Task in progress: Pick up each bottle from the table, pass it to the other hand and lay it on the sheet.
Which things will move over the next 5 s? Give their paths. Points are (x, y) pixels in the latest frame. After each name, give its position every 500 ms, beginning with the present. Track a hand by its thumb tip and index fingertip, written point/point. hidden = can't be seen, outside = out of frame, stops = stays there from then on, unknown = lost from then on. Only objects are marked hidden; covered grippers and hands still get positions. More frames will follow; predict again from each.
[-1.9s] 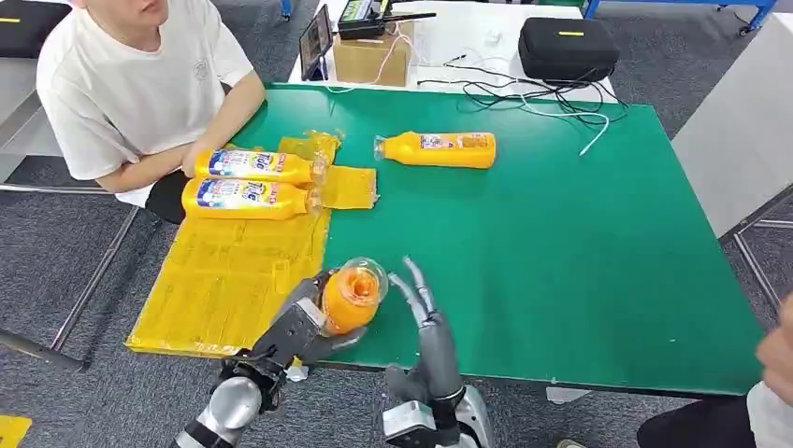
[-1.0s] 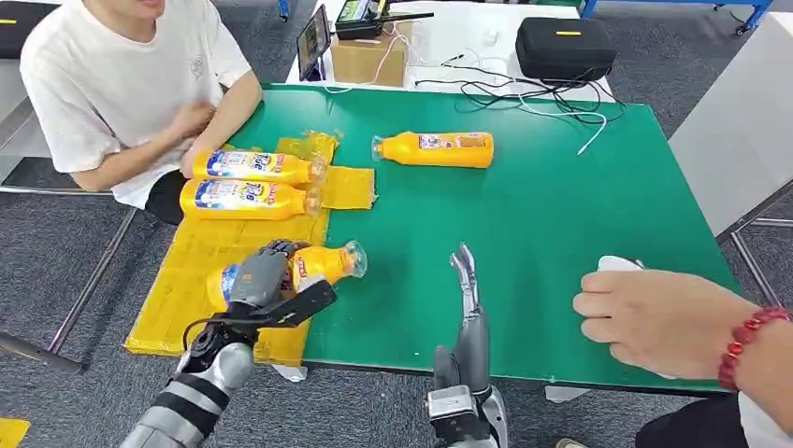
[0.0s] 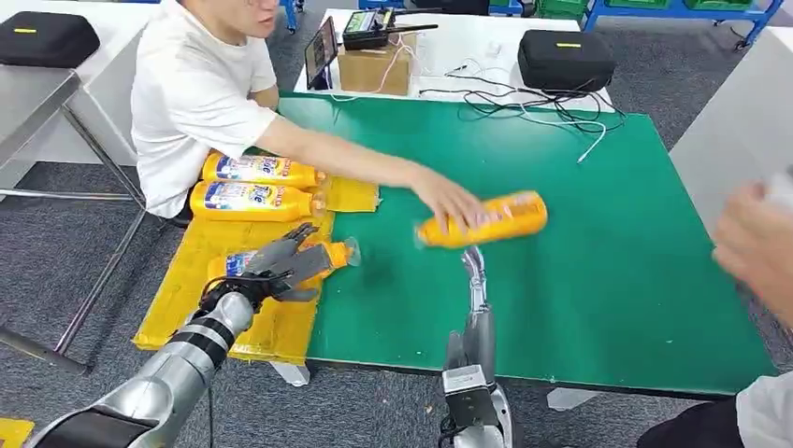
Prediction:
orange detergent bottle: (280, 265) (283, 271) (268, 258) (254, 245) (240, 233) stops
orange detergent bottle: (484, 220) (441, 303) (437, 300) (434, 297) (430, 293) (424, 288) (421, 284) (420, 290) (429, 295) (426, 280) (380, 277)
left robot hand: (317, 292)/(315, 228) (337, 301)/(331, 233) (327, 300)/(301, 228) (316, 299)/(271, 224) (306, 298)/(240, 219) (323, 311)/(273, 233) (333, 316)/(295, 241) (326, 312)/(282, 238) (307, 308)/(252, 240) (345, 348)/(317, 279) (367, 362)/(342, 284)
right robot hand: (454, 333)/(466, 255) (460, 334)/(472, 256) (461, 332)/(475, 259) (463, 329)/(477, 261) (465, 327)/(480, 264) (458, 318)/(472, 261) (455, 312)/(468, 260) (459, 320)/(468, 269) (471, 336)/(477, 283) (461, 330)/(477, 274) (419, 328)/(434, 264)
seated person's left hand (as seen in the image): (444, 229)/(486, 217) (428, 239)/(458, 229) (336, 211)/(363, 208) (244, 184)/(267, 187) (152, 156)/(171, 166) (165, 171)/(178, 186) (170, 178)/(182, 195) stops
second person's hand: (783, 181)/(734, 197) outside outside outside (791, 104)/(776, 123) (789, 132)/(761, 125) (779, 134)/(747, 122) (779, 108)/(747, 103) (788, 89)/(765, 94) outside outside

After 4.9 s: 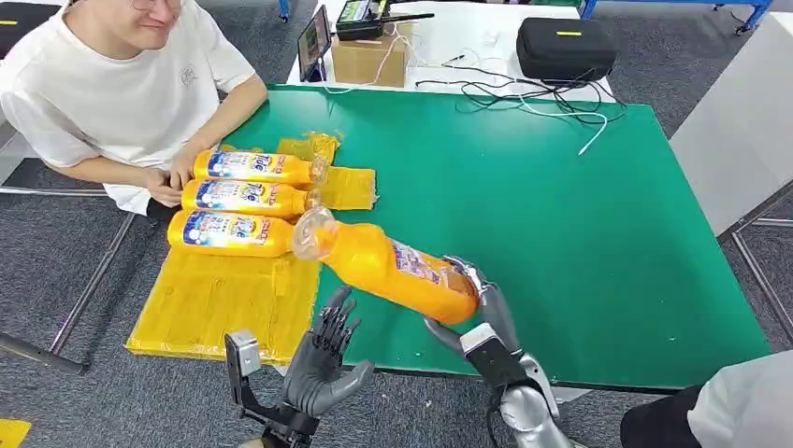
orange detergent bottle: (393, 269) (328, 311) (320, 313) (312, 316) (304, 311) (296, 295) (288, 278) (282, 272) stops
left robot hand: (369, 365)/(347, 288) (359, 350)/(325, 266) (356, 348)/(329, 269) (354, 346)/(334, 272) (348, 339)/(326, 273) (337, 322)/(298, 272) (326, 305)/(271, 271) (309, 297)/(264, 262) (295, 297)/(287, 245) (300, 299)/(298, 241) (305, 302)/(309, 238)
right robot hand: (426, 322)/(445, 259) (388, 353)/(390, 283) (373, 362)/(373, 289) (357, 372)/(355, 295) (359, 373)/(356, 293) (387, 362)/(384, 280) (415, 351)/(413, 267) (440, 338)/(440, 255) (463, 325)/(462, 245) (473, 325)/(473, 247) (482, 325)/(484, 249)
second person's hand: outside outside outside outside outside outside outside (753, 321)/(664, 329) (763, 311)/(685, 329) outside outside

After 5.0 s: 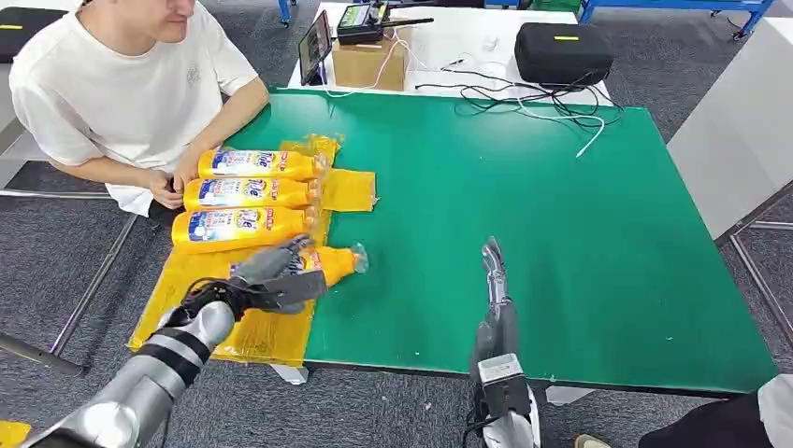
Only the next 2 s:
left robot hand: (305, 302)/(309, 238) (347, 306)/(335, 217) (316, 298)/(279, 216) (311, 307)/(266, 237) (315, 319)/(269, 261)
right robot hand: (482, 325)/(484, 249) (482, 332)/(484, 255) (503, 345)/(513, 272) (508, 355)/(533, 281) (508, 361)/(546, 287)
seated person's left hand (as seen in the image): (172, 181)/(183, 198) (170, 176)/(178, 193) (234, 77)/(243, 94) (273, 61)/(282, 65) (296, 73)/(306, 62)

